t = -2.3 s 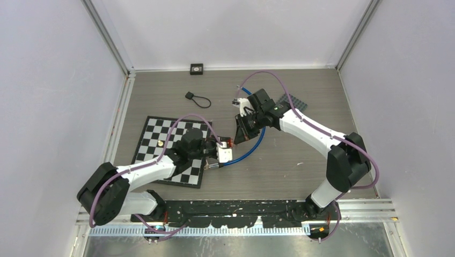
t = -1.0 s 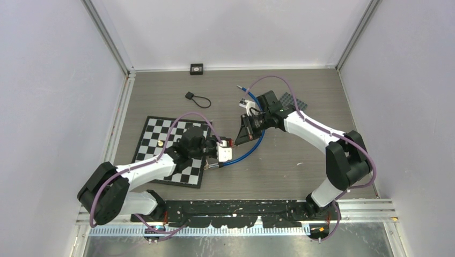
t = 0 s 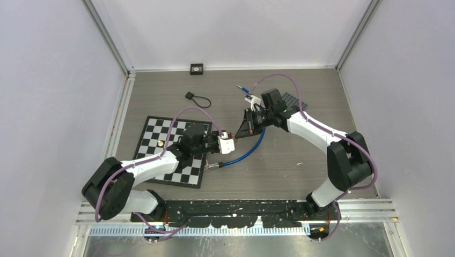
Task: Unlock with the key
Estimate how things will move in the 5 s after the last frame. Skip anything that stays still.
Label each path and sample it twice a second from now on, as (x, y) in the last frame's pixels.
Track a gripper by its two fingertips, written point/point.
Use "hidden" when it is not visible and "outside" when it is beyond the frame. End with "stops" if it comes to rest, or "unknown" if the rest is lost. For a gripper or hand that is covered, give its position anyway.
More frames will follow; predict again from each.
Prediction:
red padlock with cable shackle: (227, 138) (226, 138) (227, 140) (227, 141) (228, 140) (229, 145) (230, 152) (230, 146) (230, 140) stops
small silver key: (235, 137) (233, 138) (234, 140) (236, 142) (237, 137) (241, 131) (248, 131) (246, 140) (244, 143) (241, 141) (240, 138)
robot's left gripper: (231, 135)/(232, 142) (229, 135)/(230, 142) (229, 138)/(230, 145) (232, 140)/(233, 147) (232, 132)/(234, 139) (231, 139)/(232, 146) (236, 149)/(235, 157) (236, 142)/(236, 149) (234, 135)/(236, 142) stops
robot's right gripper: (236, 137)/(236, 137) (234, 138)/(234, 138) (234, 140)/(234, 140) (237, 141)/(237, 141) (239, 133)/(239, 133) (242, 130)/(242, 130) (251, 129)/(251, 129) (247, 138)/(247, 138) (245, 140)/(245, 140) (241, 138)/(242, 138) (241, 135)/(242, 135)

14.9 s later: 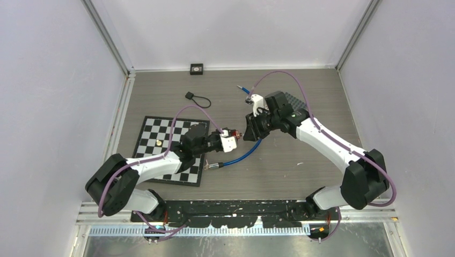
red padlock with cable shackle: (231, 135) (231, 135) (231, 136) (231, 136) (230, 136) (230, 137) (231, 139) (233, 142) (234, 149) (235, 157) (235, 161)
small silver key: (240, 135) (240, 136) (240, 136) (239, 136) (239, 136) (238, 136) (239, 139) (242, 141) (244, 149) (245, 157) (245, 161)
robot's left gripper: (236, 131)/(237, 138) (236, 133)/(238, 140) (236, 133)/(238, 140) (235, 132)/(237, 139) (235, 132)/(237, 139) (234, 132)/(236, 139) (235, 136)/(236, 143) (235, 137)/(236, 144) (245, 143)/(244, 150) (244, 155)/(241, 162) (243, 158)/(241, 165)
robot's right gripper: (244, 139)/(248, 136) (241, 134)/(245, 131) (240, 135)/(243, 133) (241, 136)/(243, 135) (240, 135)/(241, 135) (239, 135)/(239, 135) (238, 138)/(238, 138) (238, 138)/(239, 138) (254, 137)/(256, 132) (253, 160)/(253, 148) (247, 165)/(245, 153)

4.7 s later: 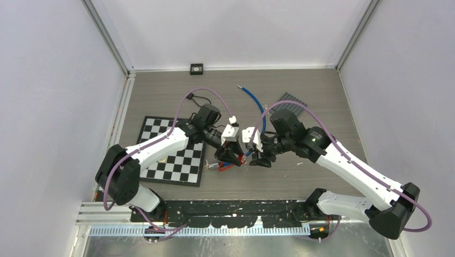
red padlock with cable shackle: (235, 161) (234, 160) (234, 160) (237, 155) (235, 145) (235, 140) (236, 139) (238, 137) (240, 135) hidden hidden
small silver key: (246, 162) (244, 161) (244, 160) (247, 154) (246, 140) (245, 136) hidden hidden hidden hidden hidden
robot's left gripper: (244, 157)/(241, 164) (243, 159)/(241, 165) (243, 158)/(241, 164) (244, 152)/(243, 158) (242, 137)/(244, 144) (241, 134)/(243, 141) (241, 133)/(243, 140) (238, 126)/(243, 145) (239, 126)/(242, 141) (243, 132)/(243, 134) (241, 124)/(243, 142)
robot's right gripper: (250, 163)/(249, 151) (245, 164)/(244, 154) (244, 160)/(243, 156) (245, 151)/(245, 150) (245, 138)/(247, 136) (242, 135)/(249, 132) (239, 137)/(244, 136) (240, 135)/(242, 135) (244, 134)/(245, 133) (247, 132)/(249, 132) (250, 130)/(251, 129)

